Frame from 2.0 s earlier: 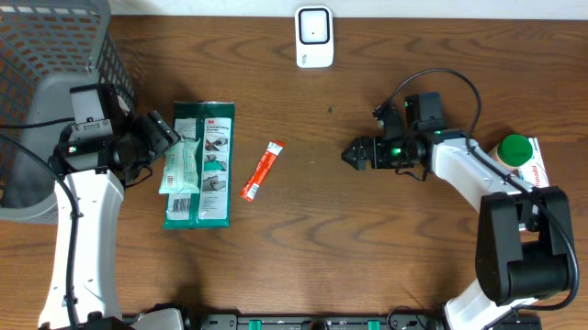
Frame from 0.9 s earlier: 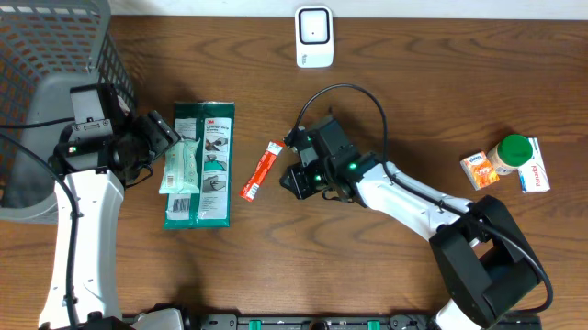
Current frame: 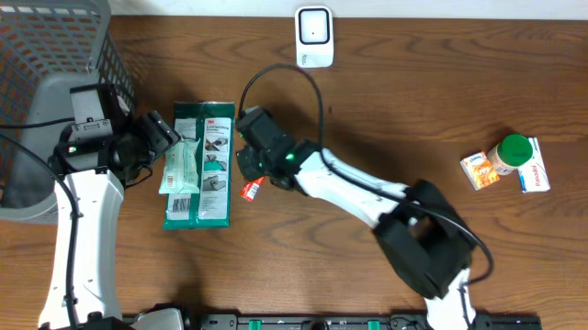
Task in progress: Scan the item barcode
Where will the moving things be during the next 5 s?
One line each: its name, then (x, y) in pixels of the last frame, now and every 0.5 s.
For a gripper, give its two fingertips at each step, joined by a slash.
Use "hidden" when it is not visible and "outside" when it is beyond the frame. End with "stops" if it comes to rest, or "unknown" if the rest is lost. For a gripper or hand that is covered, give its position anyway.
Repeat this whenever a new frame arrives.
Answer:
red stick sachet: (262, 171) (262, 171) (262, 171) (266, 178) (270, 185) (272, 188) (272, 189) (271, 190) stops
robot's left gripper: (143, 155)/(172, 131) (143, 155)/(172, 131) (143, 155)/(172, 131) (143, 155)/(172, 131) (143, 155)/(172, 131) (143, 155)/(172, 131) (143, 155)/(172, 131) (143, 155)/(172, 131) (143, 155)/(172, 131) (143, 155)/(172, 131) (158, 159)/(181, 138)
robot's right gripper: (249, 156)/(249, 156) (270, 171)/(270, 171) (264, 153)/(264, 153) (258, 149)/(261, 148) (284, 172)/(284, 172) (285, 175)/(291, 172) (291, 179)/(293, 178) (289, 206)/(291, 205) (293, 188)/(293, 187) (294, 203)/(294, 203) (300, 201)/(301, 200)

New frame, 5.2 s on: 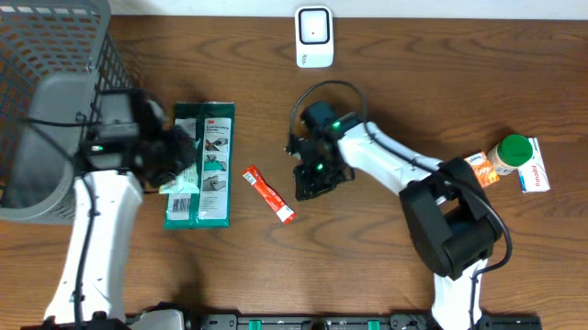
red stick sachet: (269, 194) (269, 194) (269, 194) (268, 195) (265, 199) (263, 198) (271, 193) (277, 191) stops
robot's left gripper: (195, 155)/(197, 154) (251, 178)/(253, 177) (253, 183)/(254, 183) (252, 183)/(253, 183) (251, 183)/(253, 183) (252, 183)/(253, 182) (244, 181)/(256, 176) (240, 161)/(255, 156) (256, 173)/(257, 172) (259, 168)/(261, 168) (260, 168)/(262, 167)
robot's right gripper: (298, 198)/(303, 196) (290, 199)/(297, 196) (290, 199)/(296, 197) (281, 212)/(286, 210) (271, 217)/(276, 214) (267, 222)/(267, 222) (283, 213)/(283, 213) (309, 186)/(310, 186) (301, 192)/(317, 185) (295, 206)/(307, 202) (283, 207)/(287, 206)

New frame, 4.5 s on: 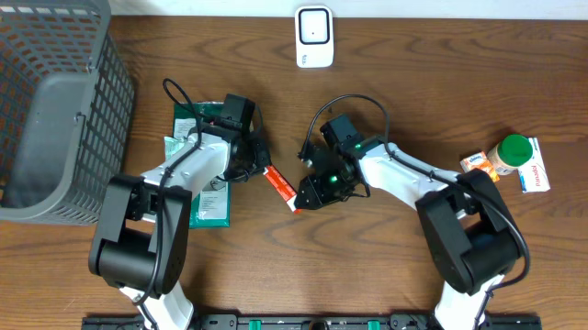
red stick sachet: (279, 185) (279, 187) (285, 186) (319, 176) (343, 171) hidden (324, 176) stops
robot's left gripper: (259, 168)/(261, 168) (260, 168)/(262, 167) (251, 174)/(258, 172) (208, 153)/(224, 144) (163, 178)/(180, 164) (166, 180)/(183, 166) stops
robot's right gripper: (295, 206)/(307, 202) (283, 207)/(287, 206) (290, 207)/(290, 207) (318, 180)/(318, 180) (341, 163)/(341, 163) (330, 173)/(330, 173) (326, 195)/(326, 195) (327, 201)/(332, 195) (323, 205)/(333, 194) (327, 193)/(344, 182) (329, 188)/(334, 184)

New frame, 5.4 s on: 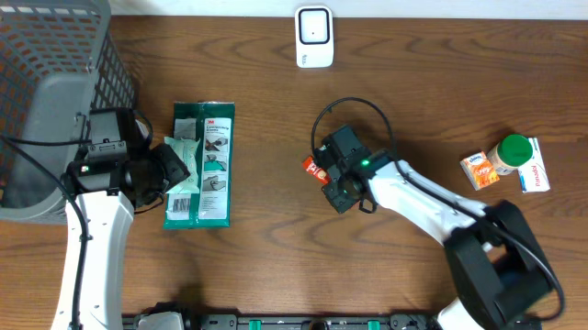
red stick sachet: (331, 182) (333, 139) (327, 106) (322, 73) (317, 45) (316, 42) (318, 43) (334, 52) (360, 64) (385, 77) (404, 115)
robot's left gripper: (165, 180)/(184, 166) (152, 186)/(182, 166) stops
robot's right gripper: (339, 192)/(339, 192) (338, 144)/(338, 144) (322, 66)/(322, 66) (327, 49)/(327, 49) (325, 57)/(325, 57) (324, 52)/(324, 52) (324, 52)/(324, 52) (329, 56)/(329, 56) (367, 39)/(367, 39) (392, 95)/(392, 95) (420, 146)/(420, 146)

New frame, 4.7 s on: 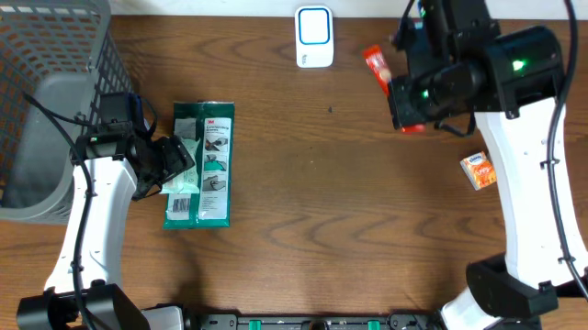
red stick sachet: (393, 89) (411, 133) (428, 163) (445, 172) (458, 180) stops
green 3M package: (200, 165) (200, 165) (200, 165) (200, 165) (200, 165) (200, 165) (205, 167) (218, 173) (244, 186) (250, 188) (250, 188)
pale green wipes packet: (181, 166) (181, 166) (181, 166) (181, 166) (181, 166) (181, 166) (186, 168) (198, 173) (226, 180) (231, 181) (231, 181)
robot's left gripper: (152, 182)/(186, 162) (152, 182)/(186, 162) (152, 182)/(186, 162) (152, 182)/(186, 162) (152, 182)/(186, 162) (154, 167)/(178, 153) (155, 154)/(174, 146) (180, 171)/(199, 162) (214, 178)/(234, 170) (209, 175)/(236, 164) (189, 183)/(214, 173)
robot's right gripper: (400, 112)/(400, 112) (417, 160)/(417, 160) (450, 181)/(450, 181) (437, 179)/(480, 187) (402, 179)/(444, 185) (356, 176)/(394, 174) (352, 175)/(389, 172) stops

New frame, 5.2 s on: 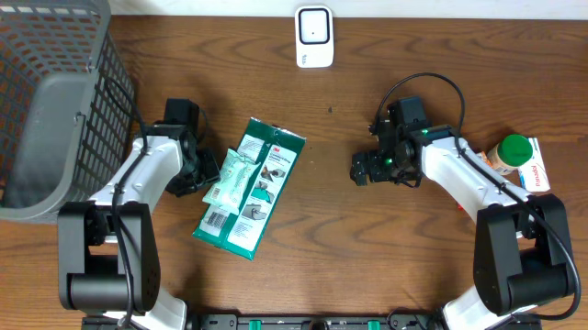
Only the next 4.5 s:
green 3M package: (250, 188) (257, 189) (266, 188) (272, 188) (272, 188) (272, 188) (272, 188) (268, 186) stops
pale green wipes packet: (231, 181) (241, 183) (250, 185) stops
robot's left gripper: (193, 188)/(211, 181) (217, 193)/(234, 187) (235, 190)/(253, 185) (225, 183)/(243, 178) (222, 181)/(237, 177) (221, 184)/(236, 181) (220, 191)/(235, 188) (219, 191)/(234, 187) (219, 190)/(233, 187) (211, 191)/(229, 187)
robot's right gripper: (352, 175)/(389, 172) (344, 176)/(380, 174) (322, 180)/(349, 178) (281, 186)/(298, 181) (267, 179)/(285, 177) (264, 182)/(281, 180) (257, 185)/(274, 183) (251, 184)/(260, 183) (249, 184)/(258, 183) (254, 184)/(254, 184)

